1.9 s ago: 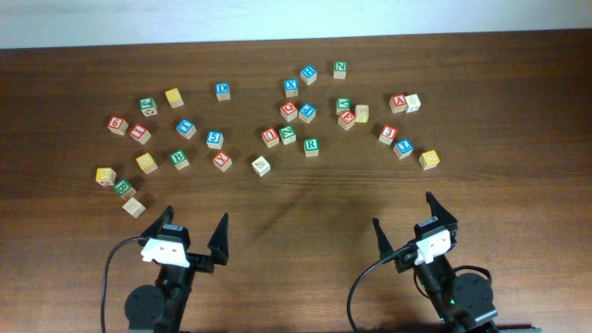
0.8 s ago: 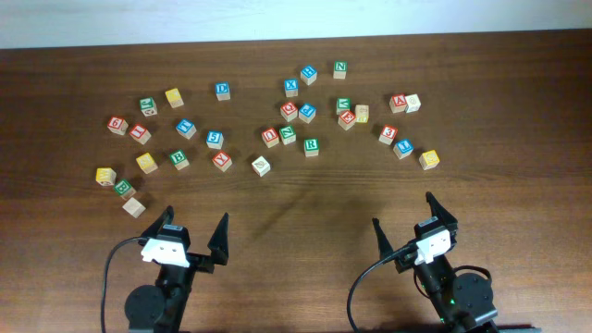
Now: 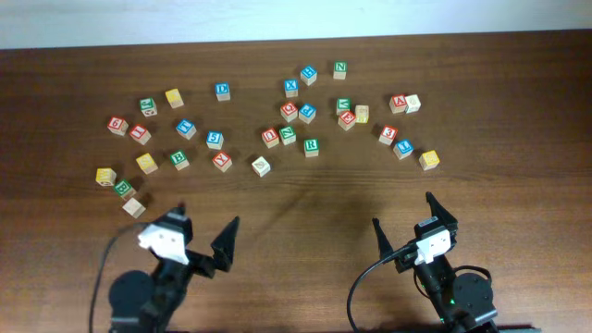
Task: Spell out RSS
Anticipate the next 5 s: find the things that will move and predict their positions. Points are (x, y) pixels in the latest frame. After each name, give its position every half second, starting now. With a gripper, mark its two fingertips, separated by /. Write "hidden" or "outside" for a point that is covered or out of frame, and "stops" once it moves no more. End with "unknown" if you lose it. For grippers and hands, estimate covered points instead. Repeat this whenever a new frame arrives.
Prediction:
green R block: (311, 147) (311, 147) hidden hidden hidden (295, 168) hidden hidden hidden hidden hidden
robot's left gripper: (187, 206)/(233, 219) (258, 148)/(301, 167) (282, 136)/(325, 141) (303, 141)/(330, 141) (305, 147)/(317, 146) (292, 162)/(300, 162) (264, 193)/(273, 193) (273, 193)/(281, 193) (269, 195)/(285, 195) (271, 197)/(281, 196) (236, 147)/(286, 149)

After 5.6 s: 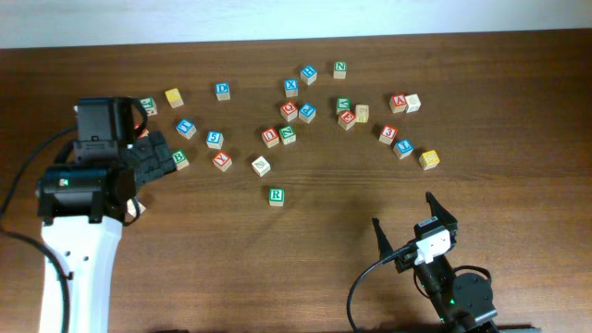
robot's left gripper: (102, 172)/(156, 151) (122, 170)/(162, 147) (133, 169)/(170, 148) (140, 169)/(166, 151) (147, 167)/(160, 158) (150, 168)/(156, 163) (188, 134)/(196, 131) (296, 183)/(303, 184) (291, 197)/(298, 198) (288, 193)/(296, 193) (287, 194)/(295, 194)

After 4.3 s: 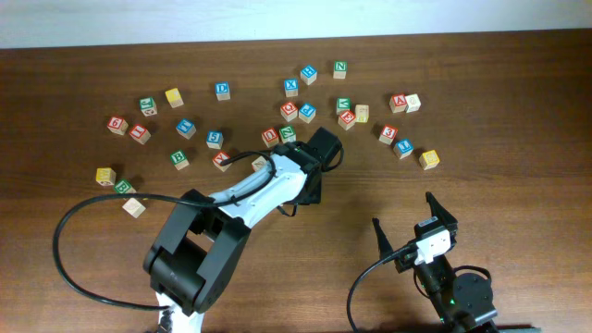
robot's left gripper: (291, 195)/(298, 196) (288, 192)/(296, 193) (286, 194)/(296, 194) (288, 195)/(296, 195) (287, 196)/(295, 196) (288, 192)/(301, 192) (289, 193)/(298, 193) (286, 192)/(302, 192) (284, 154)/(290, 154) (300, 166)/(300, 166) (297, 180)/(297, 180)

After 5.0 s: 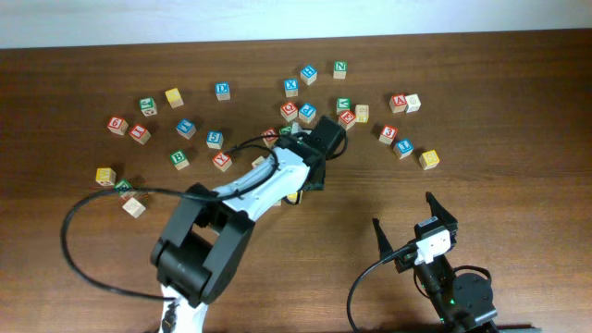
robot's left gripper: (297, 178)/(297, 178) (297, 175)/(297, 175) (313, 188)/(313, 188) (308, 197)/(308, 197) (307, 197)/(307, 197) (307, 193)/(307, 193) (302, 191)/(302, 191) (299, 192)/(299, 192) (299, 189)/(299, 189) (298, 188)/(298, 188) (298, 168)/(298, 168)

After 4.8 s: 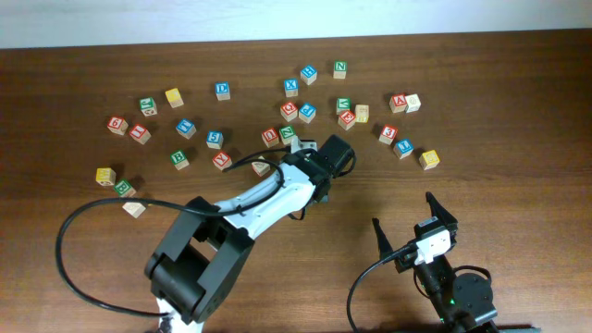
robot's left gripper: (297, 188)/(297, 188) (255, 178)/(255, 178) (223, 206)/(271, 227) stops
robot's right gripper: (377, 219)/(421, 199) (377, 219)/(421, 199) (373, 221)/(415, 201) (364, 229)/(401, 220) (424, 158)/(466, 150) (416, 160)/(447, 148) (421, 161)/(438, 154) (425, 160)/(434, 157) (419, 158)/(423, 157) (314, 153)/(318, 152) (307, 187)/(311, 187)

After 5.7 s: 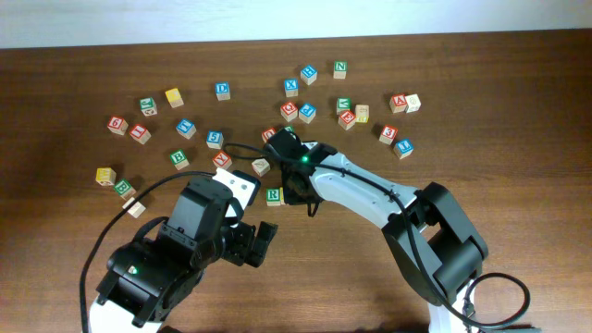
robot's right gripper: (304, 193)/(308, 193) (303, 194)/(306, 194) (299, 193)/(307, 192) (298, 192)/(308, 192) (295, 190)/(308, 189) (298, 185)/(312, 185) (305, 164)/(306, 164) (321, 184)/(321, 184) (311, 184)/(311, 184) (309, 187)/(309, 187) (308, 188)/(308, 188)

